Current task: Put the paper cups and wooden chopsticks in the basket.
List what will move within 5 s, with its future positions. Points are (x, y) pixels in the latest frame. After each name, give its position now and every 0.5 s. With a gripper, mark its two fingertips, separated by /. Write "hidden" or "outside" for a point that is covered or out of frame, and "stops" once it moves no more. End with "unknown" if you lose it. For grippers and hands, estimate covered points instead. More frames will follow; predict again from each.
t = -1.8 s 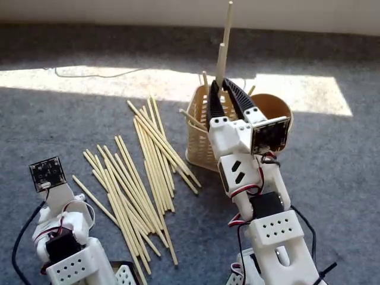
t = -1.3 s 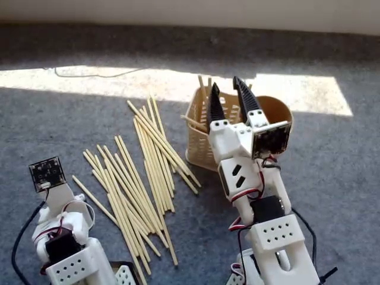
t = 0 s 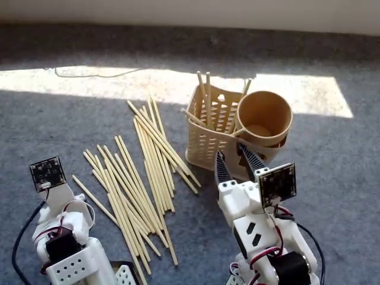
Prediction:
wooden chopstick: (116, 194) (116, 194) (116, 194) (116, 194) (116, 194) (116, 194) (116, 194) (115, 194) (112, 193) (108, 192) (100, 176)
wooden chopstick: (122, 208) (122, 208) (122, 208) (122, 208) (122, 208) (122, 208) (122, 208) (120, 209) (117, 208) (110, 229) (107, 244)
left gripper: (66, 201)/(71, 199) (75, 202)/(80, 201) (76, 197)/(82, 196) (72, 190)/(80, 189) (71, 177)/(86, 177) (75, 174)/(94, 171) (76, 174)/(96, 168) (79, 172)/(99, 166) (80, 170)/(99, 164) (85, 165)/(95, 162) (81, 142)/(87, 140)
right gripper: (218, 151)/(240, 144) (215, 178)/(235, 172) (214, 187)/(233, 182) stops

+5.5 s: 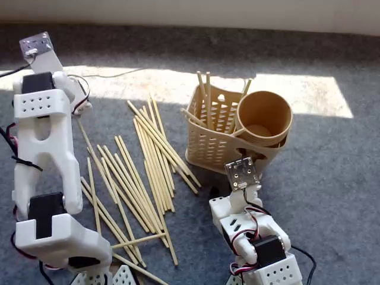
wooden chopstick: (93, 152) (104, 114) (144, 76) (188, 58) (197, 67) (200, 89) (200, 114) (205, 129) stops
left gripper: (72, 113)/(78, 111) (83, 65)/(88, 63) (121, 13)/(128, 12) (170, 3)/(176, 2) (185, 14)/(191, 14) (193, 26)/(208, 25) (199, 37)/(225, 37) (184, 58)/(210, 60) (157, 97)/(183, 101) (141, 153)/(158, 165) (146, 200)/(156, 217)
right gripper: (214, 188)/(233, 182) (214, 188)/(233, 182) (214, 188)/(233, 182) (214, 191)/(232, 185) (211, 194)/(228, 188) (211, 194)/(227, 189) (211, 194)/(227, 189) (211, 194)/(227, 189) (211, 194)/(227, 189) (213, 193)/(230, 188) (216, 192)/(232, 188)

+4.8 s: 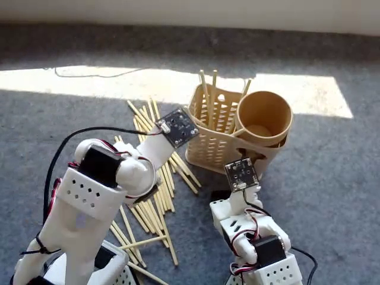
wooden chopstick: (105, 252) (105, 252) (105, 251) (105, 250) (104, 242) (103, 227) (110, 207) hidden (156, 122) (172, 111) (188, 101)
left gripper: (141, 186)/(153, 202) (153, 220)/(160, 239) (152, 226)/(158, 240) (151, 232)/(155, 241) (151, 226)/(153, 232) (153, 206)/(156, 211) (159, 170)/(163, 175) (173, 118)/(178, 122) (194, 66)/(199, 69) (196, 59)/(202, 62) (198, 52)/(204, 55)

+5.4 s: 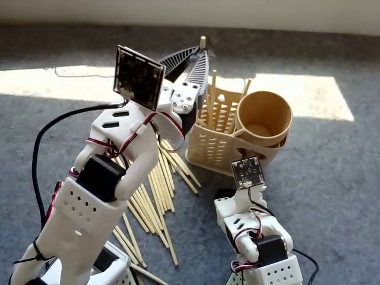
wooden chopstick: (201, 92) (218, 114) (222, 119) stops
wooden chopstick: (137, 185) (137, 185) (137, 185) (137, 185) (137, 185) (137, 185) (137, 185) (137, 185) (132, 185) (125, 184) (118, 177)
left gripper: (199, 46)/(206, 49) (193, 67)/(209, 73) (155, 91)/(173, 96) (108, 116)/(127, 119) (104, 146)/(123, 147) (105, 148)/(124, 148) (102, 150)/(121, 147) (105, 153)/(123, 148) (110, 148)/(123, 144) (115, 140)/(123, 139) (111, 128)/(117, 127)

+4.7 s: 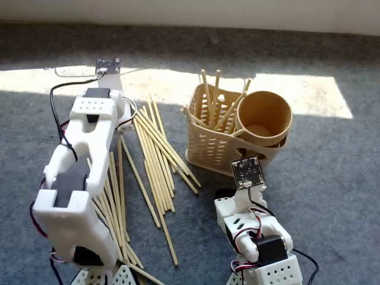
wooden chopstick: (213, 112) (213, 112) (213, 112) (213, 112) (213, 112) (218, 113) (223, 114) stops
wooden chopstick: (122, 184) (116, 172) (119, 134) (159, 85) (182, 62) (194, 91) (205, 121) (207, 126) stops
left gripper: (117, 137)/(122, 137) (107, 122)/(113, 121) (104, 81)/(111, 80) (138, 36)/(148, 36) (160, 7)/(171, 9) (167, 8)/(181, 10) (174, 8)/(190, 11) (111, 14)/(122, 18) (66, 18)/(73, 22) (62, 17)/(68, 21) (39, 14)/(45, 17)
right gripper: (219, 191)/(235, 188) (219, 191)/(235, 188) (219, 191)/(235, 188) (219, 191)/(235, 188) (219, 191)/(235, 188) (219, 191)/(235, 188) (219, 191)/(235, 188) (222, 189)/(234, 186) (217, 182)/(225, 179) (191, 166)/(199, 162) (153, 150)/(164, 143)

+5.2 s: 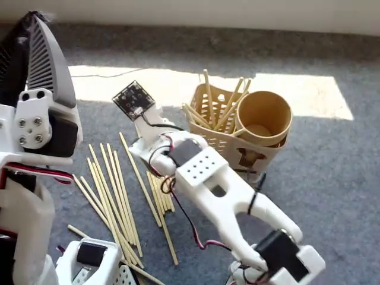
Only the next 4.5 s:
wooden chopstick: (149, 166) (149, 166) (149, 166) (147, 166) (147, 166) (151, 168) (156, 170) (160, 163) (173, 136) (187, 109)
wooden chopstick: (152, 163) (152, 163) (152, 163) (151, 164) (151, 164) (155, 166) (159, 169) (163, 162) (179, 135) (194, 109)
wooden chopstick: (160, 213) (160, 213) (158, 213) (154, 214) (157, 214) (159, 219) (161, 221) stops
left gripper: (30, 12)/(36, 15) (21, 57)/(26, 59) (19, 98)/(24, 100) (30, 134)/(33, 135) (43, 145)/(47, 145) (55, 160)/(59, 160) (64, 165)/(68, 164) stops
right gripper: (138, 144)/(150, 135) (135, 151)/(149, 142) (133, 154)/(147, 146) (132, 151)/(144, 144) (135, 151)/(142, 146) (138, 150)/(144, 146) (141, 150)/(148, 146) (150, 148)/(157, 144) (166, 127)/(179, 123) (183, 106)/(200, 103)

